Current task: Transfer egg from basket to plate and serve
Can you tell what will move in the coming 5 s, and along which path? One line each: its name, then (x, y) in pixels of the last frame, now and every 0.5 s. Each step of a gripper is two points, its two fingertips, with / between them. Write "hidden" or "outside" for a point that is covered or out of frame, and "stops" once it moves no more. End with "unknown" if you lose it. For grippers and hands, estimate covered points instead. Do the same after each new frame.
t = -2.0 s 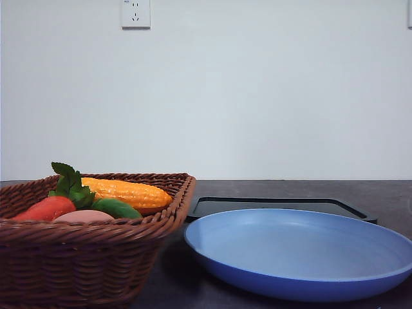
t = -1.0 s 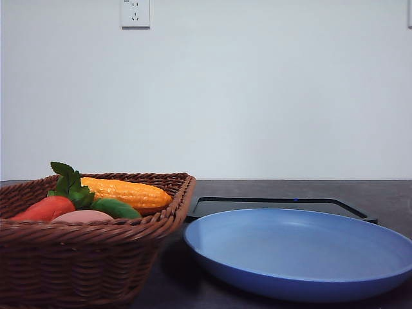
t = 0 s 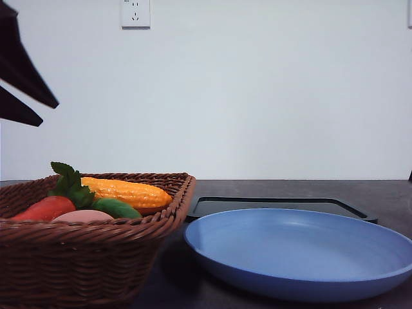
brown egg: (83, 229) (83, 229) (83, 229) (83, 229) (83, 229) (83, 229) (90, 209) (106, 161) (162, 137) (245, 125) (286, 125)
blue plate: (301, 254) (301, 254) (303, 254) (319, 242) (338, 187) (346, 170) (345, 169) (345, 166) (334, 163) (317, 158) (310, 157)
left gripper: (57, 106)/(41, 124) (72, 98)/(47, 129) (74, 96)/(47, 130) (76, 101)/(49, 138) (88, 147)/(60, 162) (96, 204)/(69, 205) (100, 216)/(74, 211) (119, 168)/(92, 160) (179, 143)/(146, 137) (268, 128)/(226, 126) (312, 131)/(264, 127)
right gripper: (409, 180)/(411, 190) (382, 228)/(402, 238) (377, 246)/(388, 253) (395, 241)/(406, 249) outside outside outside outside outside (408, 154)/(411, 165) (409, 156)/(411, 166)

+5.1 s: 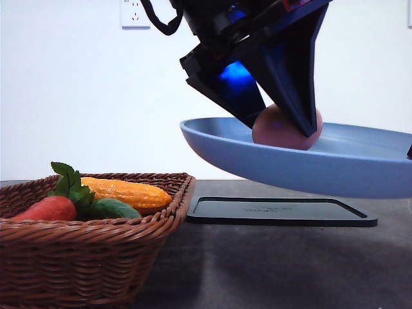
brown egg: (287, 127) (304, 144) (353, 171) (288, 172) (259, 192) (259, 194) (266, 195) (272, 196) stops
blue plate: (310, 158) (313, 171) (305, 182) (288, 176) (278, 199) stops
left gripper: (312, 134)/(264, 129) (312, 114)/(266, 120) outside outside outside outside outside (47, 47)/(42, 49) (24, 70)/(21, 73) outside outside
right gripper: (409, 156)/(411, 167) outside (388, 168)/(398, 176) (342, 172)/(350, 175) (328, 199)/(335, 201) (328, 179)/(343, 187) (330, 118)/(340, 122) (333, 58)/(338, 59) (345, 58)/(350, 62) (354, 79)/(358, 84) (353, 78)/(357, 82)

